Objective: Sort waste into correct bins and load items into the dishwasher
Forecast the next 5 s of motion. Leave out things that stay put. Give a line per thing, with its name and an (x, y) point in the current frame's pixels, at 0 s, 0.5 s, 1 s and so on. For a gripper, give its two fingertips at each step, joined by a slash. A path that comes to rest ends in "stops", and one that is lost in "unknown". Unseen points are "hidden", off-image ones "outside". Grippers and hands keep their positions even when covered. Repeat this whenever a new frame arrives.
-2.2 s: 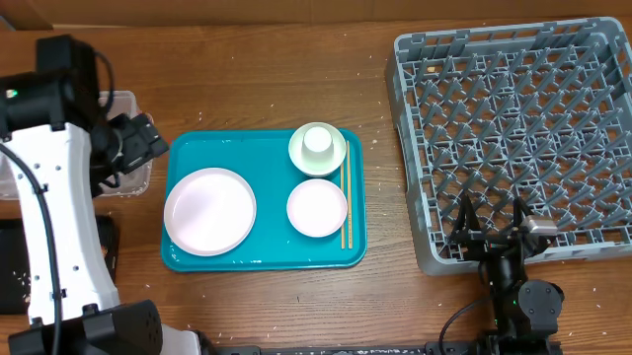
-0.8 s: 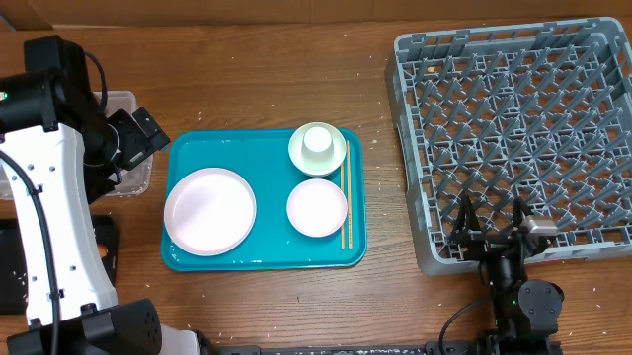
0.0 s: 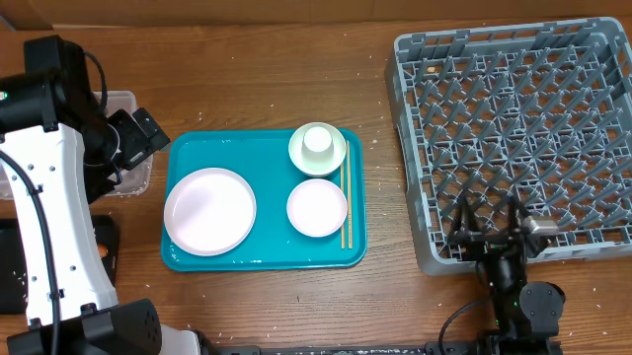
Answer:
small pink bowl: (317, 207) (317, 207) (317, 207) (317, 207) (317, 207) (317, 207) (317, 207) (317, 207) (317, 207) (317, 207) (338, 191)
robot's right gripper: (460, 197)/(508, 196) (427, 228)/(434, 212) (442, 215)/(459, 206) (386, 175)/(430, 172) (289, 219)/(336, 203) (269, 210)/(314, 195) (269, 209)/(314, 196) (283, 219)/(313, 211) (290, 224)/(311, 217) (291, 230)/(307, 223) (299, 227)/(299, 227)

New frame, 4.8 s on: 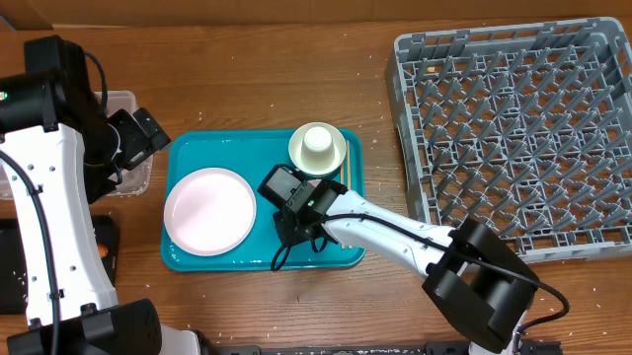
small pink bowl: (317, 207) (368, 166) (420, 125) (471, 84) (484, 101) (498, 117) (500, 128) (501, 139) stops
white cup: (317, 142) (317, 142) (317, 142) (317, 142) (317, 142) (317, 142) (317, 142) (317, 142) (317, 142) hidden (389, 123)
robot's right gripper: (295, 230)/(301, 227) (291, 225)/(291, 225) (378, 131)/(378, 131) (471, 76)/(471, 76) (487, 82)/(487, 82) (528, 100)/(530, 111) (525, 81)/(564, 114) (321, 131)/(370, 129) (294, 136)/(339, 131) (307, 143)/(332, 140) (412, 61)/(445, 68)

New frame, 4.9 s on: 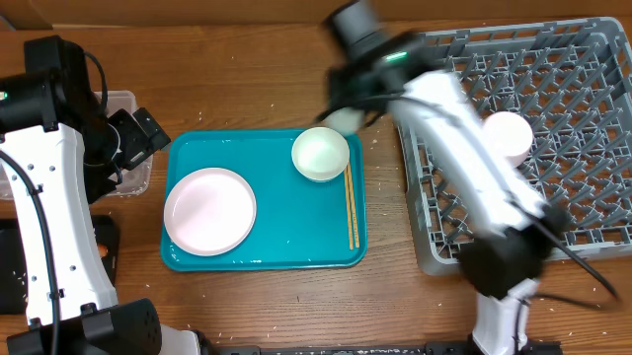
white cup: (345, 118) (565, 142) (597, 163) (582, 183) (576, 191) stops
white bowl: (320, 154) (320, 154) (320, 154) (320, 154) hidden hidden hidden (366, 119) (553, 56) (561, 75) (569, 95)
robot's right gripper: (341, 98)/(372, 98) (623, 104)/outside (593, 137)/(628, 172) (567, 118)/(608, 161) (321, 123)/(355, 120) (291, 175)/(316, 167) (296, 190)/(308, 185) (340, 104)/(340, 104) (544, 39)/(544, 39) (533, 58)/(533, 60) (581, 85)/(582, 88)

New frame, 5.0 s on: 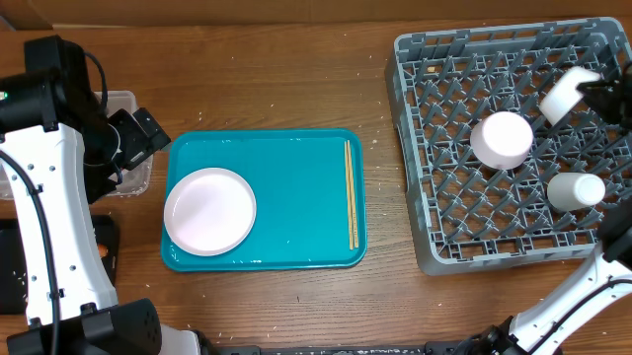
white bowl: (569, 95) (581, 127) (578, 132) stops
wooden chopstick: (348, 195) (348, 195) (348, 195) (348, 195) (347, 196) (343, 197) (340, 191) (366, 164) (426, 119) (425, 133) (420, 136)
robot's right gripper: (581, 85)/(582, 88) (630, 92)/outside (476, 64)/(521, 86) (318, 142)/(372, 136) (312, 184)/(354, 182) (315, 193)/(349, 192) (332, 199)/(333, 199) (395, 102)/(395, 102) (439, 99)/(440, 99) (416, 114)/(441, 113) (313, 158)/(358, 153)

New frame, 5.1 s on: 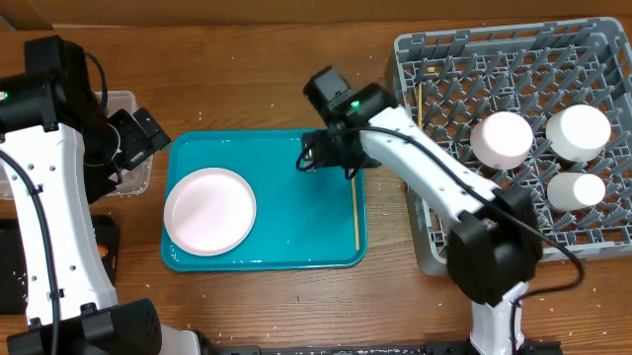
wooden chopstick: (354, 196) (346, 198) (337, 200) (379, 166) (455, 108) hidden hidden hidden hidden hidden hidden
pink plate: (209, 211) (209, 211) (209, 211) (209, 211) (209, 211) (209, 211) (209, 211) (209, 211) (229, 215) (301, 178) (302, 177)
robot's right gripper: (315, 165)/(360, 161) (317, 176)/(359, 174) (334, 183)/(338, 183) (405, 93)/(405, 93) (458, 81)/(459, 81) (429, 93)/(458, 94) (311, 126)/(342, 122) (242, 207)/(269, 198) (277, 204)/(279, 204) (349, 176)/(349, 176) (315, 165)/(340, 162)

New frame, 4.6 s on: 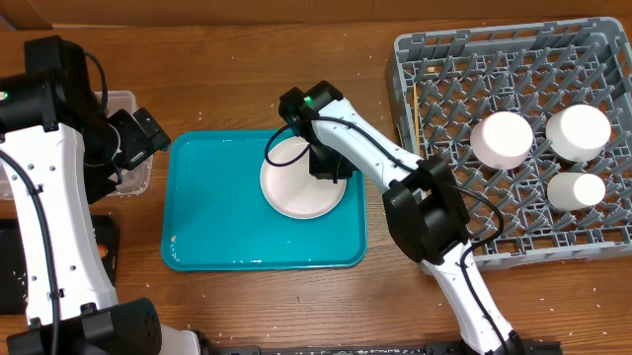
pink plate: (303, 177) (302, 177) (301, 177) (301, 177) (301, 177) (301, 177) (301, 177) (299, 178) (312, 166) (423, 77) (480, 48)
robot's right gripper: (349, 176)/(351, 176) (298, 164)/(323, 159) (243, 205)/(269, 188) (258, 207)/(276, 196) (269, 211)/(283, 204) (298, 151)/(347, 147) (326, 154)/(368, 160) (326, 185)/(354, 188) (343, 191)/(343, 191) (505, 93)/(505, 93) (535, 68)/(535, 68)

